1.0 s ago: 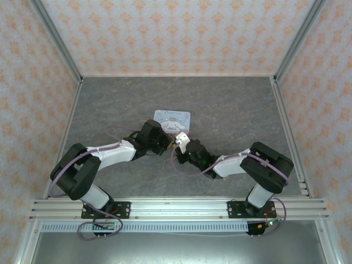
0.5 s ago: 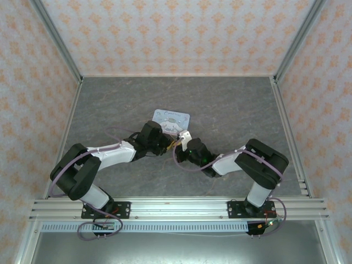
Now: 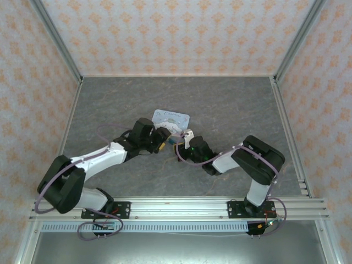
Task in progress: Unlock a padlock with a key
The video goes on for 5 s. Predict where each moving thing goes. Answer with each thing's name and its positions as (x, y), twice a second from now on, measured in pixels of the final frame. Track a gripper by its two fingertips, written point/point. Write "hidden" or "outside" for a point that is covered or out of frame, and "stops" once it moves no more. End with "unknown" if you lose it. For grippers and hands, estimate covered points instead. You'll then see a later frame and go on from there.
light blue cartoon tin box: (169, 125) (169, 125) (169, 124) (165, 126) (158, 128) (154, 130) stops
small silver key: (175, 144) (174, 145) (174, 145) (174, 144) (175, 143) (173, 145) (171, 147) (171, 147) (168, 147) stops
robot's left gripper: (165, 143)/(171, 135) (145, 138)/(154, 127) (145, 133)/(155, 124) (145, 137)/(155, 129) (147, 147)/(156, 138) stops
robot's right gripper: (173, 147)/(173, 147) (173, 147)/(173, 147) (173, 147)/(173, 147) (173, 146)/(173, 146) (174, 146)/(174, 146) (179, 141)/(182, 141) (171, 135)/(175, 134) (167, 137)/(171, 136) (164, 138)/(167, 137) stops

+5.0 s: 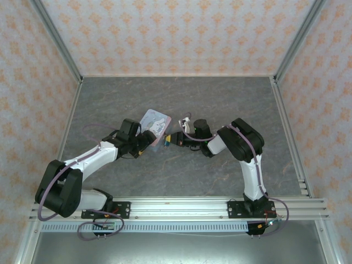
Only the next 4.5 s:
small teal padlock: (167, 141) (168, 138) (176, 133) (189, 144) (197, 160) (199, 164) stops
small silver key: (166, 147) (166, 143) (175, 138) (189, 150) (197, 165) (199, 169) stops
robot's left gripper: (144, 149)/(155, 139) (144, 149)/(155, 139) (140, 146)/(152, 136) (125, 131)/(140, 122) (121, 130)/(137, 121) (120, 130)/(136, 122) (105, 118)/(125, 113) (95, 127)/(117, 122) (99, 128)/(119, 124) (102, 124)/(121, 121)
robot's right gripper: (166, 140)/(166, 140) (168, 136)/(168, 136) (177, 132)/(177, 132) (190, 141)/(190, 141) (197, 158)/(198, 158) (198, 159)/(202, 158) (208, 130)/(226, 123) (238, 129)/(258, 130) (239, 127)/(258, 128) (237, 122)/(255, 123)

